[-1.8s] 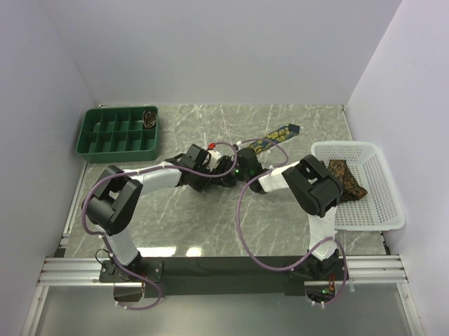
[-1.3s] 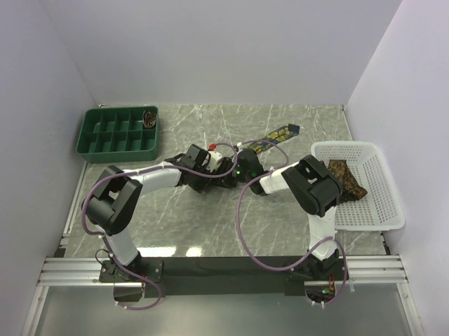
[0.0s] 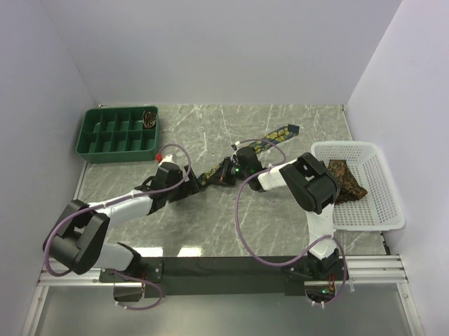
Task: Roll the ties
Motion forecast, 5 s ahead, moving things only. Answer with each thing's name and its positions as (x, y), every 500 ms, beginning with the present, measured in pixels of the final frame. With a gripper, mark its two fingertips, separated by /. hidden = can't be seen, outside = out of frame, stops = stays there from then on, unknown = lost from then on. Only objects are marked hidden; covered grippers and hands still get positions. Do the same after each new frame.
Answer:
blue tie with yellow flowers: (254, 149) (254, 149) (254, 149) (254, 149) (254, 149) (251, 152) (243, 160) (238, 166) stops
robot's left gripper: (183, 193)/(201, 186) (192, 187)/(203, 177) (198, 187)/(206, 178) (198, 185)/(202, 179) (201, 183)/(202, 182) (197, 184)/(199, 182) (186, 192)/(188, 191) (178, 198)/(181, 197) (178, 197)/(180, 196) (178, 197)/(182, 195) (181, 196)/(186, 194)
robot's right gripper: (208, 182)/(208, 182) (209, 182)/(209, 182) (209, 182)/(209, 182) (209, 183)/(209, 183) (212, 182)/(216, 184) (214, 180)/(219, 181) (201, 183)/(203, 183) (190, 198)/(191, 198) stops

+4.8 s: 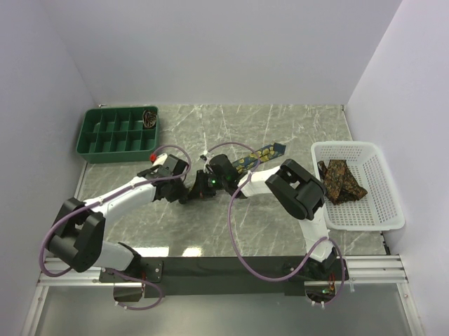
blue tie with yellow flowers: (236, 167) (239, 165) (241, 164) (242, 164) (241, 165) (241, 165) (240, 166) (244, 166) (248, 165) stops
robot's left gripper: (180, 196)/(185, 194) (184, 194)/(186, 193) (188, 191)/(190, 189) (189, 192)/(191, 191) (187, 196)/(189, 194) (186, 194)/(188, 192) (176, 195)/(186, 184) (168, 185)/(180, 170) (178, 196)/(190, 181) (184, 189)/(203, 181) (196, 188)/(215, 196)
robot's right gripper: (187, 198)/(188, 198) (188, 197)/(189, 197) (195, 199)/(204, 195) (185, 203)/(197, 191) (185, 201)/(194, 192) (186, 197)/(190, 193) (185, 198)/(189, 194) (187, 196)/(191, 193) (201, 193)/(204, 194) (205, 196)/(207, 198) (205, 197)/(207, 200)

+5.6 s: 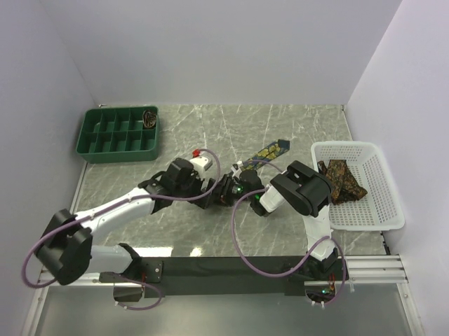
robot's left gripper: (195, 189)/(213, 200) (191, 200)/(210, 209) (195, 195)/(213, 204) (194, 194)/(210, 202) (200, 196)/(210, 201) (203, 197)/(210, 201) (203, 197)/(210, 201) (204, 197)/(210, 201) (204, 197)/(211, 201) (204, 196)/(213, 201) (195, 193)/(215, 190)
robot's right gripper: (204, 196)/(206, 199) (204, 194)/(206, 196) (204, 194)/(207, 196) (205, 194)/(207, 196) (206, 193)/(208, 195) (208, 193)/(210, 195) (209, 190)/(214, 194) (212, 189)/(218, 193) (214, 185)/(219, 189) (220, 190)/(220, 190) (220, 190)/(220, 190)

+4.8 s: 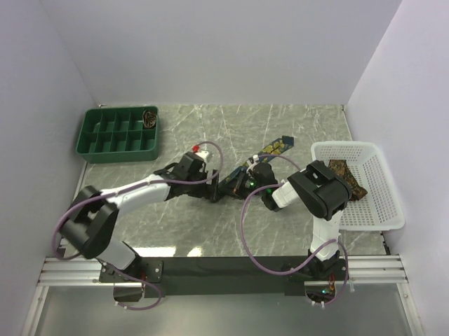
blue tie with yellow flowers: (251, 165) (251, 165) (252, 165) (252, 165) (253, 165) (253, 165) (248, 169) (241, 171) (233, 169) (224, 164) (220, 162)
robot's left gripper: (197, 191)/(217, 195) (195, 204)/(210, 191) (206, 199)/(216, 189) (209, 198)/(216, 190) (211, 196)/(216, 190) (212, 194)/(214, 191) (204, 190)/(207, 188) (188, 189)/(192, 188) (183, 189)/(187, 188) (178, 190)/(182, 188) (179, 188)/(182, 186)
robot's right gripper: (220, 190)/(220, 190) (221, 190)/(221, 190) (221, 190)/(222, 190) (222, 190)/(222, 190) (223, 189)/(223, 190) (222, 189)/(224, 190) (225, 189)/(232, 190) (218, 186)/(224, 185) (217, 184)/(221, 184) (217, 182)/(220, 182) (198, 200)/(200, 200)

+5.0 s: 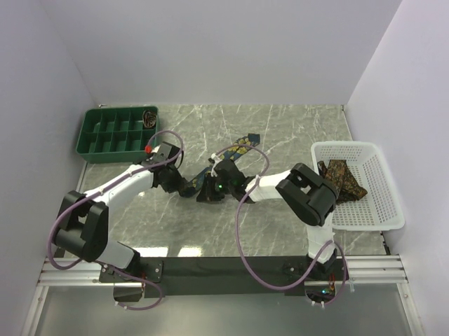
blue tie with yellow flowers: (220, 162) (219, 162) (218, 162) (218, 162) (218, 162) (218, 162) (219, 162) (222, 160) (226, 159) (230, 158) (231, 158)
robot's left gripper: (179, 188)/(182, 186) (178, 189)/(181, 187) (177, 192)/(181, 190) (178, 191)/(181, 189) (178, 191)/(182, 189) (178, 188)/(181, 186) (164, 182)/(179, 169) (156, 171)/(173, 156) (168, 179)/(189, 173) (184, 185)/(207, 189) (191, 186)/(212, 192)
robot's right gripper: (197, 199)/(199, 199) (189, 190)/(190, 191) (196, 194)/(205, 191) (183, 206)/(196, 189) (179, 199)/(191, 182) (181, 191)/(185, 187) (181, 192)/(184, 187) (183, 190)/(187, 186) (195, 187)/(199, 186) (202, 187)/(205, 190) (204, 188)/(206, 190)

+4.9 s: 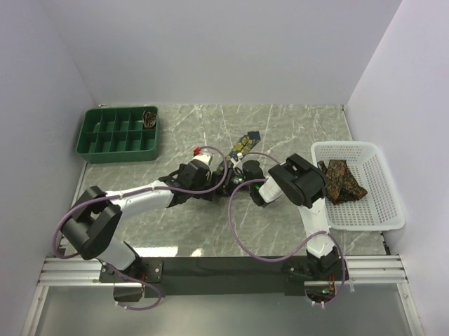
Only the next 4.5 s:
robot's left gripper: (190, 186)/(211, 191) (195, 189)/(212, 195) (201, 190)/(211, 194) (204, 191)/(211, 194) (204, 190)/(211, 193) (204, 190)/(211, 192) (204, 189)/(211, 192) (201, 188)/(214, 192) (196, 191)/(213, 183) (205, 193)/(216, 180)
robot's right gripper: (204, 188)/(206, 190) (204, 188)/(206, 190) (206, 187)/(208, 189) (208, 184)/(212, 189) (215, 183)/(221, 188) (215, 176)/(222, 180) (216, 173)/(219, 174) (221, 179)/(221, 179) stops

